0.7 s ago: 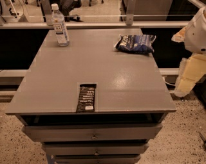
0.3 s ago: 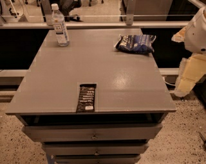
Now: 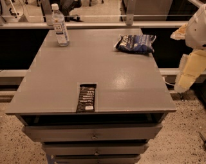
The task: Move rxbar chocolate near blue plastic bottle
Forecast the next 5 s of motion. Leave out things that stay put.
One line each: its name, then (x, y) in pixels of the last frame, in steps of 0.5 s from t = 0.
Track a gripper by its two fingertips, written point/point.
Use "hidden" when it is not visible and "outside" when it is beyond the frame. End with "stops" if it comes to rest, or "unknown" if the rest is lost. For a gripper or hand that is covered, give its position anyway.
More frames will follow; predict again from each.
black rxbar chocolate bar: (86, 98) (86, 98) (86, 98) (86, 98) (86, 98) (86, 98) (86, 98) (86, 98) (86, 98) (85, 96) (85, 92)
robot gripper: (178, 91)/(171, 37) (156, 92)/(151, 44) (141, 95)/(137, 49) (129, 98)/(127, 54) (118, 102)/(117, 61) (106, 107)/(107, 67) (96, 111)/(99, 71) (89, 115)/(93, 73) (84, 113)/(88, 79) (82, 107)/(85, 84) (82, 100)/(85, 82)

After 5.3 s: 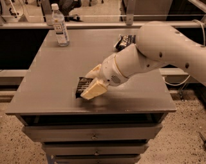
black rxbar chocolate bar: (85, 88) (84, 87) (80, 74) (75, 57) (71, 45) (74, 43) (76, 42) (76, 43) (74, 44) (74, 46) (74, 46)
robot gripper: (82, 96)/(85, 78) (82, 95)/(84, 77) (77, 81)/(80, 65) (72, 63)/(76, 50) (69, 50)/(73, 39) (72, 48)/(76, 38) (73, 46)/(77, 37) (72, 46)/(76, 38) (70, 47)/(74, 39) (67, 50)/(75, 34) (65, 53)/(79, 29)

